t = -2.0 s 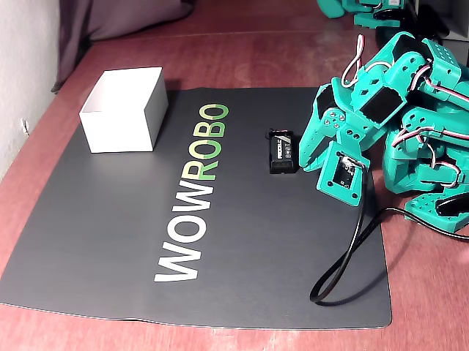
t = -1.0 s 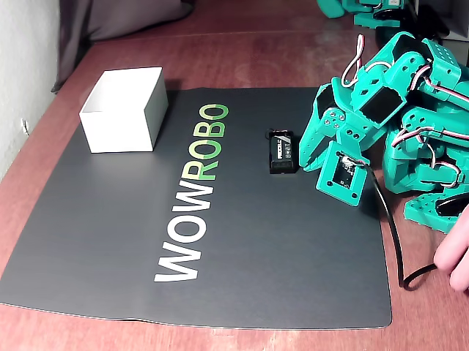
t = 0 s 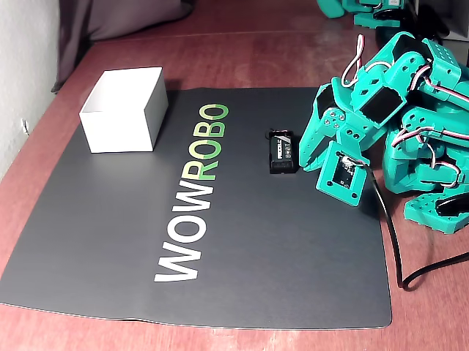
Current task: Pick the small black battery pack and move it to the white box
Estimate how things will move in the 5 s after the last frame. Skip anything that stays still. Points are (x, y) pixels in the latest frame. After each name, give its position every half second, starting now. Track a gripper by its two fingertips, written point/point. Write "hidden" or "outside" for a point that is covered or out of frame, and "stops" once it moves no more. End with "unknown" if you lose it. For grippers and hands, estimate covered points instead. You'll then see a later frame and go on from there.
black camera cable: (400, 268) (400, 268) (400, 268) (399, 266) (398, 263) (383, 240) (371, 235) (365, 235) (363, 235) (361, 235) (360, 238)
gripper: (296, 168)/(296, 167) (296, 168)/(296, 167) (296, 168)/(296, 167) (296, 168)/(296, 167) (296, 158)/(296, 158) (290, 141)/(290, 141) (285, 129)/(285, 129) (286, 124)/(287, 113) (292, 131)/(289, 119) (291, 137)/(291, 126) (281, 142)/(281, 131)

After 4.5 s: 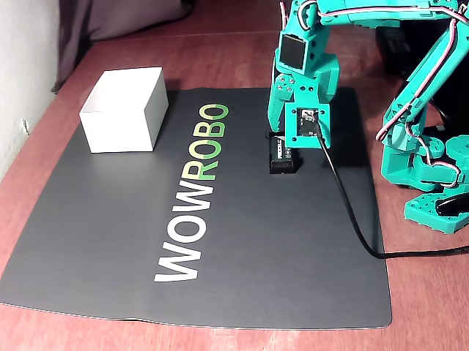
black camera cable: (361, 235) (360, 238) (359, 241) (360, 245) (362, 247) (365, 246) stops
gripper: (291, 137)/(291, 126) (281, 142)/(281, 131) (282, 154)/(281, 143) (287, 163)/(286, 152) (290, 167)/(287, 157) (292, 168)/(285, 158) (295, 165)/(289, 155) stops

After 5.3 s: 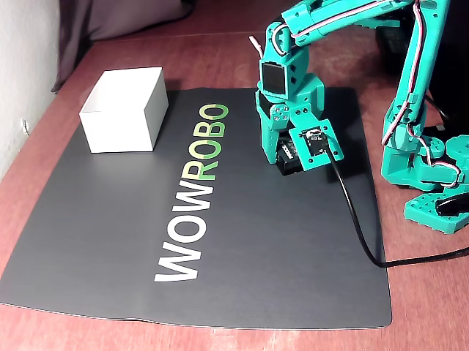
small black battery pack: (289, 154) (277, 145) (264, 137) (243, 125) (192, 100) (141, 76) (111, 61) hidden hidden hidden hidden
black camera cable: (366, 246) (362, 239) (358, 232) (350, 223) (328, 205) (306, 186) (289, 168) (280, 151) (278, 155) (277, 166) (277, 175)
gripper: (296, 166)/(290, 158) (295, 163)/(289, 155) (286, 158)/(280, 149) (240, 135)/(235, 124) (186, 104)/(184, 93) (137, 84)/(139, 73) (96, 47)/(101, 38) (91, 35)/(98, 27) (101, 58)/(110, 51) (105, 80)/(113, 74) (108, 79)/(115, 70)

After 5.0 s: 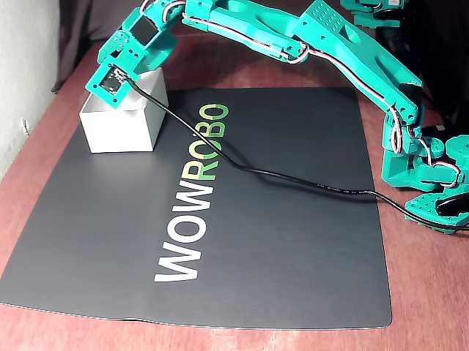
small black battery pack: hidden hidden hidden (127, 89) hidden hidden (129, 108) stops
black camera cable: (277, 175) (281, 188) (283, 192) (284, 194) (284, 195) (283, 196) (277, 196) (269, 200) (269, 214) (301, 256) (328, 279)
gripper: (108, 79)/(115, 70) (127, 96)/(133, 87) (128, 95)/(134, 86) (128, 95)/(134, 86) (129, 95)/(133, 86) (126, 97)/(131, 86) (117, 86)/(123, 77) (106, 82)/(113, 72) (118, 70)/(124, 60) (183, 95)/(187, 84) (250, 131)/(253, 120)

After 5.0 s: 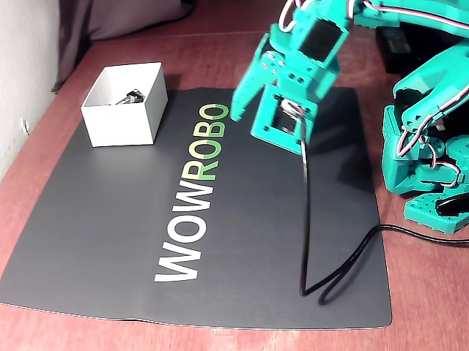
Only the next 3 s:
black camera cable: (328, 279) (346, 269) (348, 267) (352, 262) (356, 258) stops
gripper: (250, 131)/(253, 120) (281, 152)/(282, 140) (283, 153)/(283, 148) (292, 157)/(292, 157) (296, 171)/(296, 171) stops

